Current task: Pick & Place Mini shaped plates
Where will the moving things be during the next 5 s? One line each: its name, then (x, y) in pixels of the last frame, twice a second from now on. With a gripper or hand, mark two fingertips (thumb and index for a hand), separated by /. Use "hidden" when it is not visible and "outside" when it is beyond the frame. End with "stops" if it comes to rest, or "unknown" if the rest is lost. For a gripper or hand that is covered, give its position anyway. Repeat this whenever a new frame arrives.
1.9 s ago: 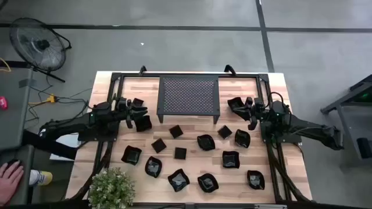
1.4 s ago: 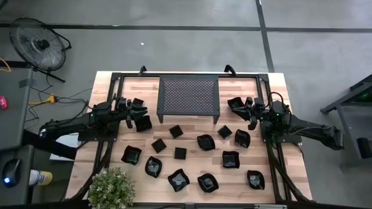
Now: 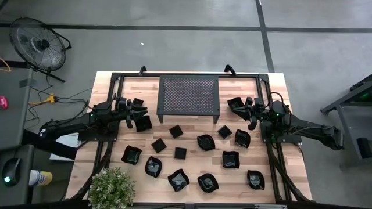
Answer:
hand on the right: outside outside outside outside outside outside outside (245, 208)/(259, 207) (244, 208)/(256, 203) (241, 207)/(255, 199) (242, 207)/(256, 198)
robot's right gripper: (232, 110)/(232, 110) (232, 110)/(232, 110) (232, 108)/(232, 107) (233, 103)/(233, 102) (234, 101)/(235, 101) (248, 93)/(249, 92) (242, 98)/(242, 98) (243, 102)/(245, 102) (242, 103)/(247, 100) (240, 102)/(245, 100) (240, 104)/(244, 103)

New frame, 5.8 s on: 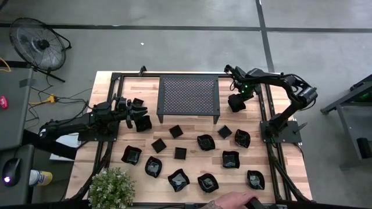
black wavy mini dish: (237, 105) (238, 103) (239, 101) (238, 94) (221, 85) (209, 84) (207, 84) stops
hand on the right: (244, 207)/(258, 197) (252, 207)/(266, 200) (260, 208)/(273, 204) (270, 208)/(284, 207) (259, 208)/(272, 206) (244, 207)/(253, 204) (240, 207)/(247, 202) (240, 206)/(246, 201) (240, 207)/(250, 204) (239, 208)/(252, 207) outside
robot's right gripper: (241, 103)/(244, 101) (242, 102)/(242, 102) (245, 101)/(245, 101) (244, 91)/(244, 91) (227, 82)/(227, 82) (213, 83)/(213, 83) (213, 83)/(213, 83) (212, 83)/(213, 83) (213, 81)/(217, 81) (227, 91)/(231, 91) (242, 102)/(246, 100)

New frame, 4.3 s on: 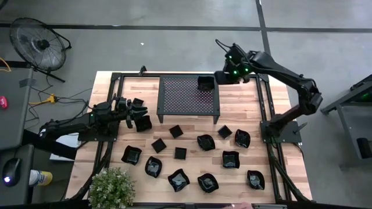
robot's right gripper: (220, 85)/(224, 85) (237, 97)/(242, 96) (244, 113)/(249, 111) (246, 128)/(251, 127) (246, 137)/(251, 137) (247, 143)/(252, 143) (246, 144)/(251, 145) (244, 144)/(249, 144) (246, 144)/(246, 144) stops

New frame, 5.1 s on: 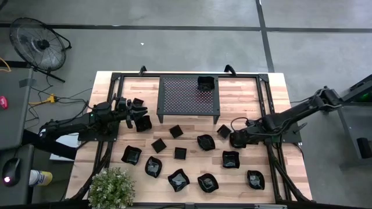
black leaf-shaped mini dish: (238, 140) (239, 138) (238, 131) (222, 118) (195, 109) (189, 105) (188, 101) stops
robot's right gripper: (245, 143)/(245, 143) (246, 142)/(246, 142) (246, 133)/(246, 133) (231, 119)/(231, 119) (203, 110)/(203, 110) (197, 107)/(197, 107) (195, 104)/(195, 104) (193, 105)/(193, 105) (193, 104)/(195, 104) (193, 104)/(196, 104) (203, 106)/(207, 106)

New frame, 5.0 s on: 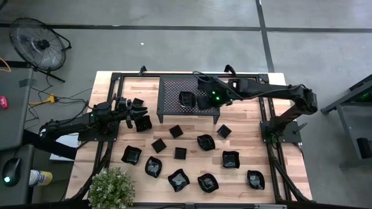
robot's right gripper: (203, 106)/(207, 106) (231, 114)/(236, 112) (223, 113)/(227, 112) (231, 117)/(236, 115) (233, 129)/(238, 129) (231, 132)/(235, 132) (228, 134)/(232, 134) (226, 134)/(230, 135) stops

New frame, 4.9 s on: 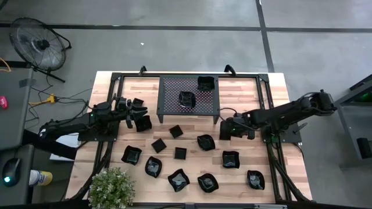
black square mini plate: (225, 134) (227, 129) (223, 122) (215, 114) (209, 106) (208, 102) stops
robot's right gripper: (229, 135)/(229, 135) (231, 129)/(231, 129) (227, 121)/(227, 121) (217, 110)/(217, 110) (211, 105)/(211, 105) (212, 102)/(212, 102) (212, 101)/(212, 101) (210, 102)/(211, 102) (211, 102)/(214, 102) (223, 111)/(226, 111) (231, 128)/(233, 126)

